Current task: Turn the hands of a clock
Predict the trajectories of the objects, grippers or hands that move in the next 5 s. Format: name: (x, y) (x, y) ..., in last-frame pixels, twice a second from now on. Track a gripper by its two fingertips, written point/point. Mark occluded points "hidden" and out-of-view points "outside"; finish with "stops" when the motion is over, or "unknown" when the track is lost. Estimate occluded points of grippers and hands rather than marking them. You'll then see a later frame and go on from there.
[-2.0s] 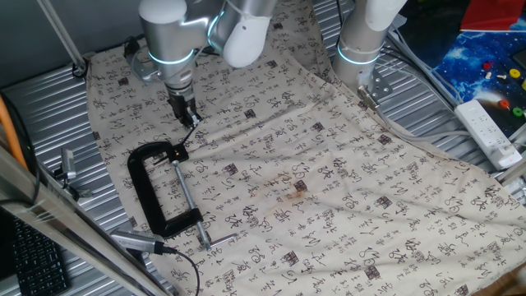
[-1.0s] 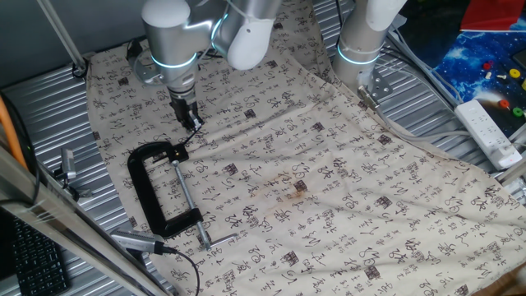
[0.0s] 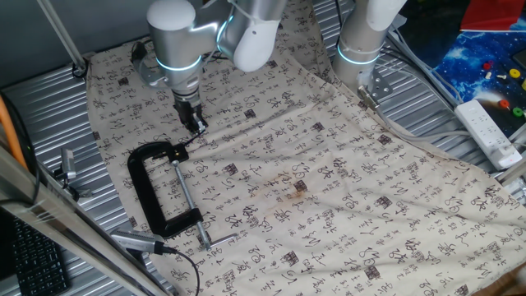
black clock hand: (192, 141) (194, 142) (195, 143) (195, 144) (196, 145) (196, 146) (196, 148) (196, 150) stops
gripper: (192, 132)/(192, 132) (194, 135)/(194, 135) (195, 136)/(195, 136) (197, 137)/(197, 137) (199, 139)/(199, 139) (200, 141)/(200, 141) (201, 141)/(201, 141) (202, 144)/(202, 144) (202, 146)/(202, 146) stops

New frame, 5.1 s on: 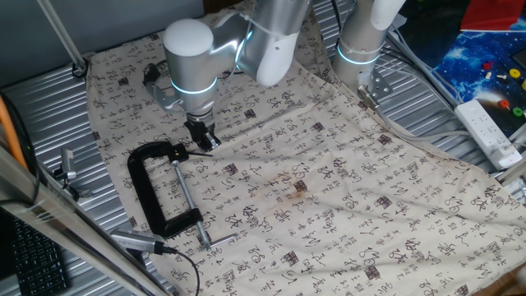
black clock hand: (196, 153) (196, 155) (195, 156) (194, 158) (193, 159) (193, 160) (192, 160) (192, 161) (190, 162) stops
gripper: (203, 150)/(203, 150) (201, 151)/(201, 151) (202, 153)/(202, 153) (202, 155)/(202, 155) (201, 156)/(201, 156) (200, 158)/(200, 158) (200, 159)/(200, 159) (198, 160)/(198, 160) (197, 162)/(197, 162) (194, 164)/(194, 164) (193, 165)/(193, 165)

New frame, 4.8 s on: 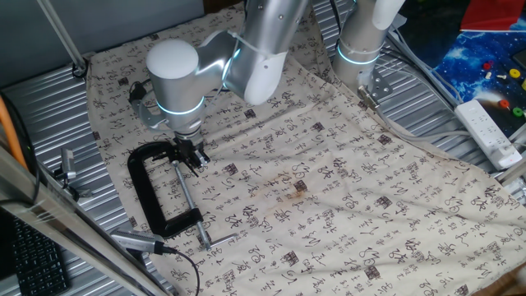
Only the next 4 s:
gripper: (193, 165)/(193, 165) (191, 166)/(191, 166) (189, 168)/(189, 168) (188, 169)/(188, 169) (187, 170)/(187, 170) (191, 169)/(191, 169) (201, 159)/(201, 159) (204, 149)/(204, 149) (203, 146)/(203, 146)

